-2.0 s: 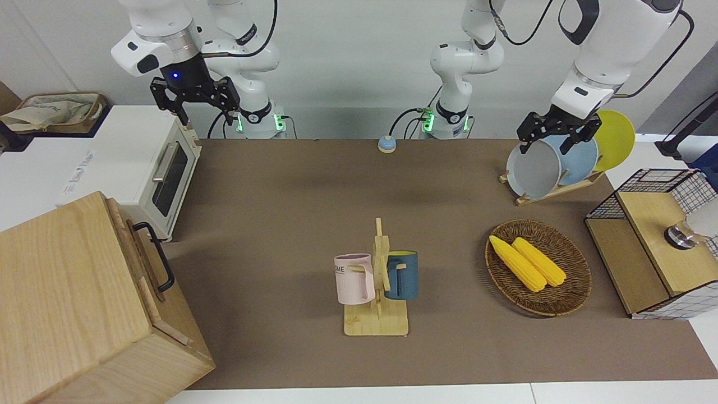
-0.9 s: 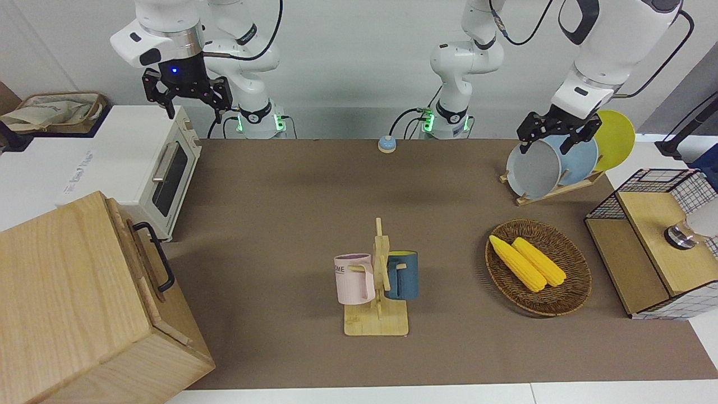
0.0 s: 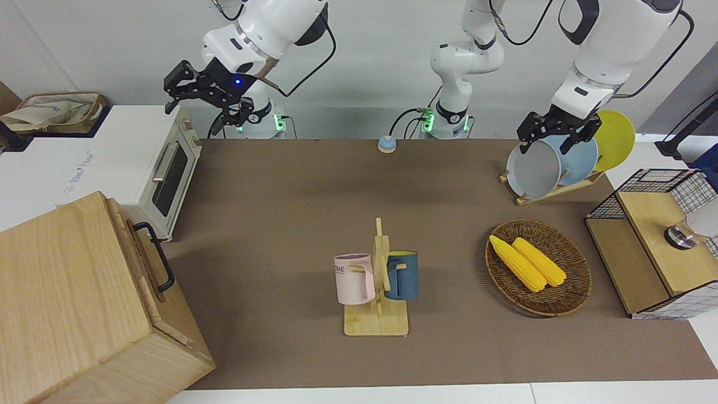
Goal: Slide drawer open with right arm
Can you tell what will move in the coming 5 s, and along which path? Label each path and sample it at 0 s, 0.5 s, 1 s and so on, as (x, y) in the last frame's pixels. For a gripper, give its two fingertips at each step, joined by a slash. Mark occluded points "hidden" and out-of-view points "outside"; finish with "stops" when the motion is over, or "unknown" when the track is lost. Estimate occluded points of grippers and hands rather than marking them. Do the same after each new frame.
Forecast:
wooden drawer with black handle: (76, 305) (76, 305) (76, 305) (76, 305) (76, 305) (76, 305) (76, 305) (76, 305) (76, 305) (79, 304) (100, 293)
robot's right gripper: (169, 111)/(212, 130) (165, 138)/(202, 159) (156, 172)/(187, 190) (151, 197)/(175, 215) (157, 213)/(178, 232) (150, 224)/(169, 243) (152, 237)/(171, 255) (143, 247)/(163, 265) (149, 262)/(157, 269) (154, 265)/(159, 268) (174, 254)/(178, 258)

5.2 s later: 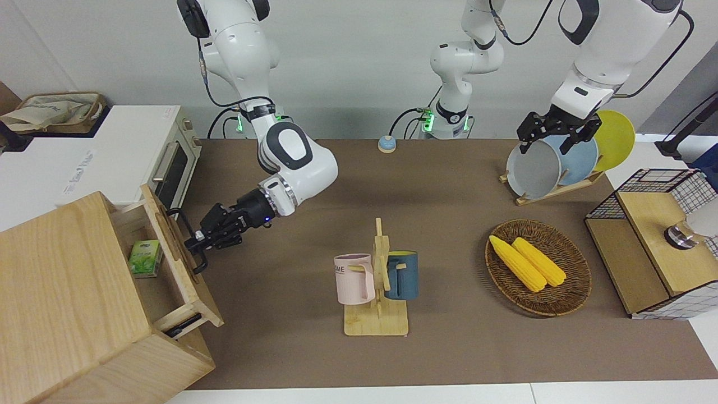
wooden drawer with black handle: (111, 287) (138, 273) (165, 259) (186, 248) (197, 243) stops
small green box: (144, 258) (170, 245) (197, 232) (218, 222) (228, 217) stops
robot's right gripper: (187, 248)/(190, 251) (214, 233)/(217, 237) (241, 220)/(243, 224) (263, 209)/(264, 213) (275, 202)/(276, 206) (276, 197)/(280, 209) (280, 190)/(289, 212) (300, 175)/(319, 195) (290, 149)/(323, 165) (259, 116)/(300, 128) (219, 102)/(260, 108)

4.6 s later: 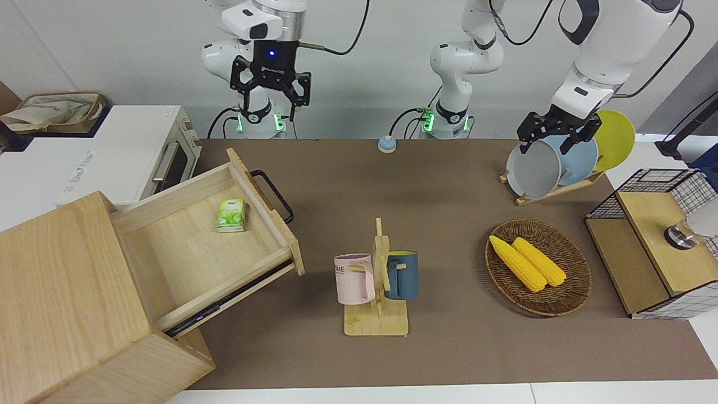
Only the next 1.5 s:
robot's right gripper: (251, 111)/(293, 120) (210, 104)/(251, 109) (182, 117)/(222, 119) (175, 128)/(215, 129)

